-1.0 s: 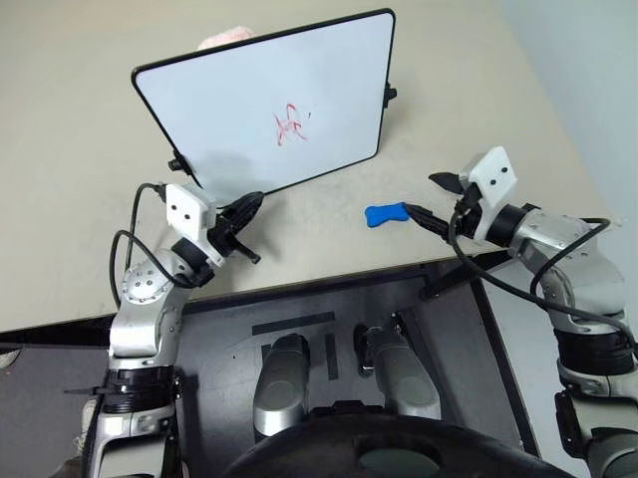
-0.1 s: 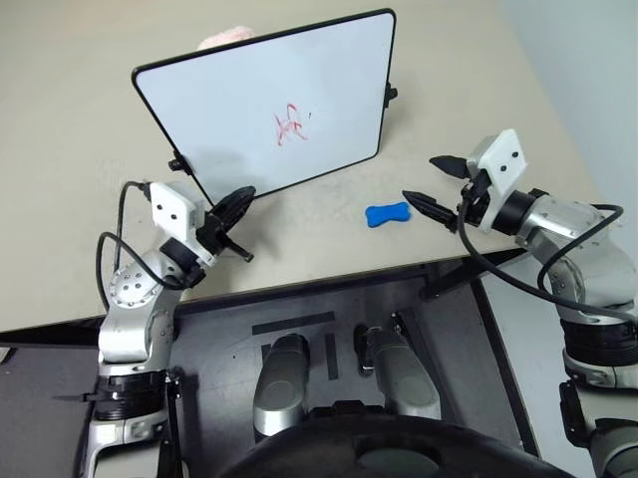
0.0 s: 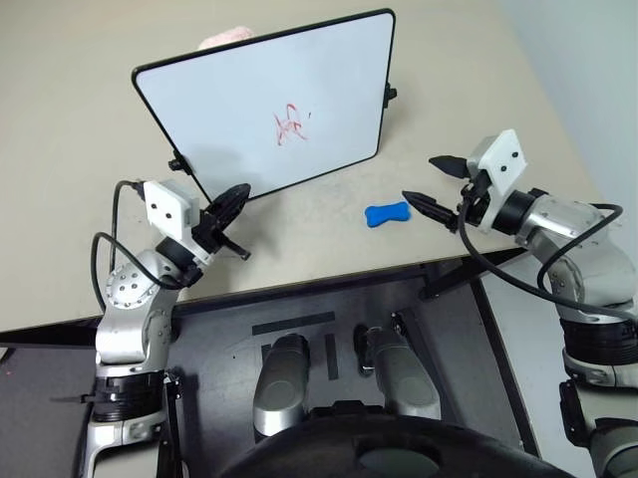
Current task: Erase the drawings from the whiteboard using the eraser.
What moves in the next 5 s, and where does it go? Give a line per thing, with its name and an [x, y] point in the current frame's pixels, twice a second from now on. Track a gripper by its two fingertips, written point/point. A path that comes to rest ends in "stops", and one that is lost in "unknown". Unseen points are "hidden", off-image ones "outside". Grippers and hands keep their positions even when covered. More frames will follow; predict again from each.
blue bone-shaped eraser: [388, 214] [388, 214] [388, 214] [388, 214] [386, 206] [370, 163] [320, 96] [291, 121] [300, 114] [305, 98] [289, 125]
left gripper: [247, 183]/[250, 186] [251, 179]/[254, 182] [255, 175]/[258, 178] [259, 178]/[262, 181] [261, 180]/[264, 182] [261, 180]/[264, 183] [258, 179]/[261, 182] stops
right gripper: [402, 192]/[429, 160] [399, 194]/[424, 160] [379, 228]/[390, 184] [378, 232]/[387, 188] [376, 214]/[383, 190] [363, 167]/[368, 155] [314, 102]/[318, 87] [284, 128]/[286, 111] [294, 118]/[296, 101] [300, 102]/[302, 84] [283, 130]/[285, 112]

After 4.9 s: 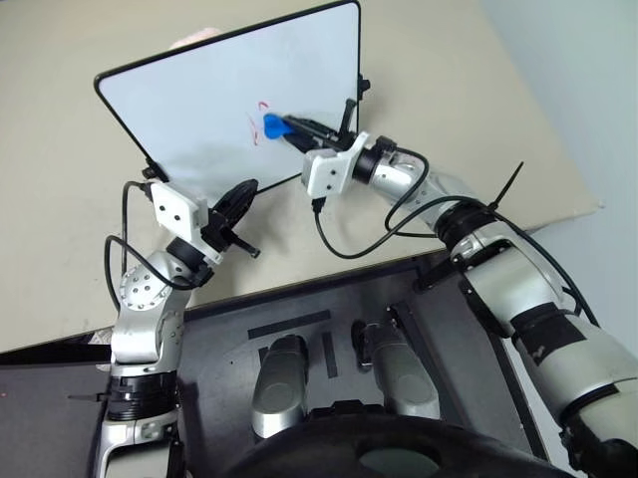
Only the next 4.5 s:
blue bone-shaped eraser: [288, 129] [290, 113] [276, 153] [282, 95] [270, 150] [266, 103] [260, 140] [265, 124] [272, 159] [354, 174]
right gripper: [282, 134]/[283, 116] [287, 116]/[289, 99] [271, 157]/[269, 141] [278, 99]/[279, 80] [266, 155]/[264, 138] [264, 108]/[263, 88] [256, 144]/[254, 126] [261, 127]/[261, 110] [268, 163]/[266, 146] [347, 178]/[351, 166]

